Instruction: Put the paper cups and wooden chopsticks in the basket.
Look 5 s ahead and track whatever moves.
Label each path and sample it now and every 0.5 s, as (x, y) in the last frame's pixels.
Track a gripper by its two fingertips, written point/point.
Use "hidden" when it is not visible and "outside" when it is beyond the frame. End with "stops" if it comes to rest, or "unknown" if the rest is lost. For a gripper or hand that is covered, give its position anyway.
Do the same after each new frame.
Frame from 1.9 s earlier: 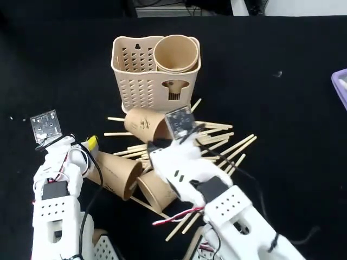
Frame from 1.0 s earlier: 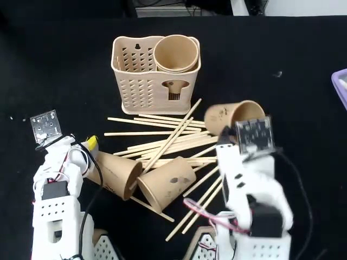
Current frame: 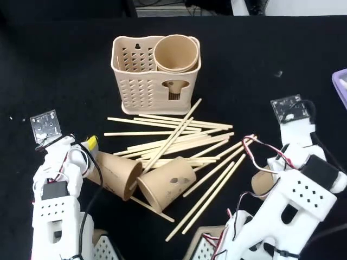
brown paper cup: (277, 176) (274, 180) hidden (244, 54) (203, 37) (186, 37) (181, 45) (178, 53) (176, 58) stops
right gripper: (275, 180)/(281, 179) (272, 183)/(277, 181) (287, 160)/(293, 158) (239, 84)/(244, 81) (188, 49)/(193, 46) (172, 50)/(177, 46) (167, 48)/(178, 43) (163, 45)/(181, 38) (158, 77)/(181, 67) (149, 160)/(168, 143) (143, 200)/(155, 183)

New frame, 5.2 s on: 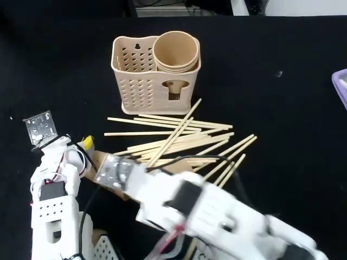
brown paper cup: (166, 184) (185, 190) (199, 193) (202, 194) (202, 194) (208, 187) (236, 161) (259, 149) (274, 146) (294, 141) (306, 138)
wooden chopstick: (220, 166) (224, 170) (226, 172) stops
right gripper: (142, 205)/(152, 190) (172, 192)/(178, 184) (185, 191)/(194, 180) (186, 195)/(200, 178) (190, 196)/(200, 182) (207, 181)/(211, 177) (243, 157)/(248, 154) (268, 147)/(273, 144) (286, 146)/(291, 144) (304, 146)/(309, 143) (311, 146)/(320, 144)

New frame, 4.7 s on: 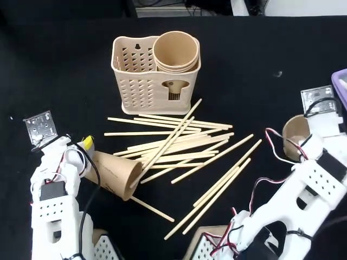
brown paper cup: (303, 138) (309, 139) (312, 137) (313, 137) (312, 138) (320, 133) (285, 94) (223, 44) (193, 34) (183, 39) (178, 51)
right gripper: (312, 145)/(317, 143) (311, 147)/(322, 144) (311, 132)/(331, 128) (301, 141)/(320, 132) (301, 145)/(311, 138) (310, 140)/(315, 136) (271, 103)/(276, 100) (205, 58)/(210, 55) (178, 48)/(183, 45) (170, 53)/(175, 49) (168, 51)/(183, 42)

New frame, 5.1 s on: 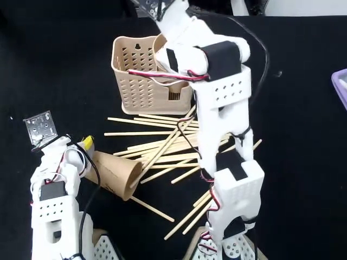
brown paper cup: (115, 174) (114, 174) (113, 175) (112, 175) (112, 175) (130, 164) (155, 111) (167, 77) (170, 65) (174, 53) (175, 53)
wooden chopstick: (130, 197) (130, 197) (130, 197) hidden hidden (121, 209) stops
left gripper: (91, 137)/(87, 139) (87, 137)/(83, 139) (84, 137)/(81, 139) stops
right gripper: (168, 50)/(185, 39) (142, 125)/(156, 110) (125, 169)/(136, 153) (120, 176)/(127, 164) (116, 182)/(120, 173) (138, 158)/(142, 152) (172, 98)/(176, 93) (186, 65)/(191, 60) (187, 55)/(192, 51) (187, 45)/(194, 42) (188, 40)/(206, 36)

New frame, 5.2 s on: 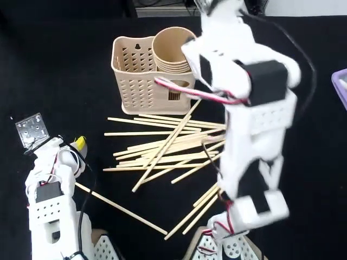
wooden chopstick: (121, 209) (121, 209) (121, 209) (121, 209) (112, 200) (96, 185) (94, 183) stops
wooden chopstick: (202, 203) (202, 203) (202, 203) (202, 203) (199, 196) (197, 180) (188, 161) (153, 132) (124, 103) (119, 78) (117, 50)
wooden chopstick: (217, 196) (217, 196) (217, 196) (217, 196) (216, 191) (216, 179) (207, 166) (176, 144) (147, 120) (140, 99) (131, 69)
wooden chopstick: (228, 173) (228, 173) (228, 173) (228, 173) (227, 174) (227, 177) hidden hidden (165, 133) hidden hidden
wooden chopstick: (162, 153) (162, 153) (162, 153) (162, 153) (162, 153) (160, 152) (158, 149) (158, 149) (158, 149) (157, 149) (155, 147)
right gripper: (188, 39)/(210, 34) (190, 147)/(206, 130) (200, 181)/(210, 157) (211, 196)/(217, 167) (219, 196)/(221, 175) (219, 180)/(220, 174) (207, 168)/(208, 162) (173, 145)/(176, 140) (144, 121)/(148, 116) (131, 93)/(137, 88) (118, 58)/(127, 52)

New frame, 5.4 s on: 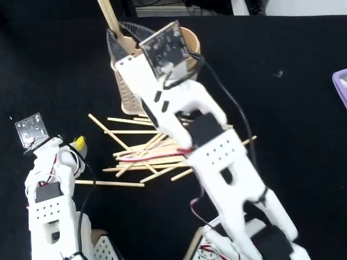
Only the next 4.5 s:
wooden chopstick: (115, 27) (117, 31) (120, 38) (127, 61) (132, 75) stops
wooden chopstick: (124, 45) (125, 46) (128, 48) (143, 55) (152, 58) stops
wooden chopstick: (124, 144) (124, 144) (124, 144) (124, 144) (123, 144) (120, 145) (118, 146) (121, 158) (126, 168) (128, 171)
wooden chopstick: (153, 145) (153, 145) (153, 145) (153, 145) (152, 145) (149, 146) (145, 147) (144, 146) (144, 148) (146, 151)
right gripper: (108, 30)/(119, 23) (113, 36)/(122, 30) (122, 50)/(131, 43) (145, 91)/(158, 81) (156, 124)/(172, 110) (152, 143)/(165, 125) (147, 161)/(158, 139) (152, 171)/(158, 156) (159, 176)/(161, 168) (159, 175)/(161, 170)

